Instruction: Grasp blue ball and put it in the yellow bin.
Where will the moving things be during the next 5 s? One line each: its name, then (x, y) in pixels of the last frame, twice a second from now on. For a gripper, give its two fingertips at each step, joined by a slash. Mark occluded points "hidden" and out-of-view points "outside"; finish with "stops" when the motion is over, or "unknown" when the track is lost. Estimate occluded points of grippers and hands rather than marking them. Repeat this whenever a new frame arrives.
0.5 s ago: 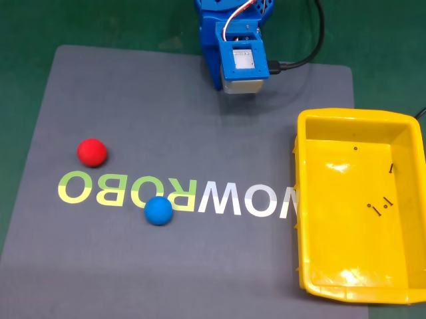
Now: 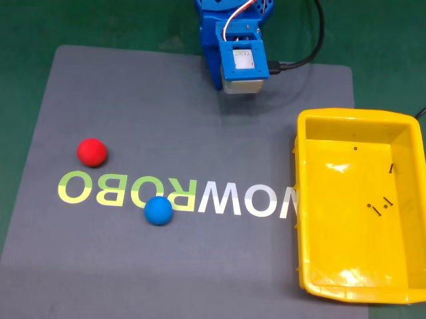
blue ball: (158, 211) (158, 211) (158, 211) (158, 211) (158, 211) (158, 211) (158, 211) hidden hidden (248, 175) (384, 121)
blue gripper: (219, 90)/(233, 88) (213, 99)/(248, 98) (208, 108)/(262, 107) (175, 133)/(236, 138) (144, 171)/(205, 180) (133, 198)/(193, 209) (132, 206)/(183, 218) (134, 209)/(167, 216) (151, 203)/(182, 208) (232, 183)/(268, 179) (369, 138)/(401, 116)

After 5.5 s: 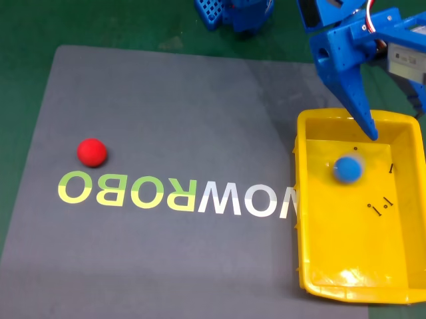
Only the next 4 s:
blue ball: (347, 169) (385, 182) (387, 178) (389, 185) stops
blue gripper: (375, 140)/(425, 112) (373, 141)/(425, 114) (362, 137)/(403, 117) (328, 123)/(348, 116) (280, 109)/(296, 105) (231, 95)/(243, 93) (213, 89)/(224, 88) stops

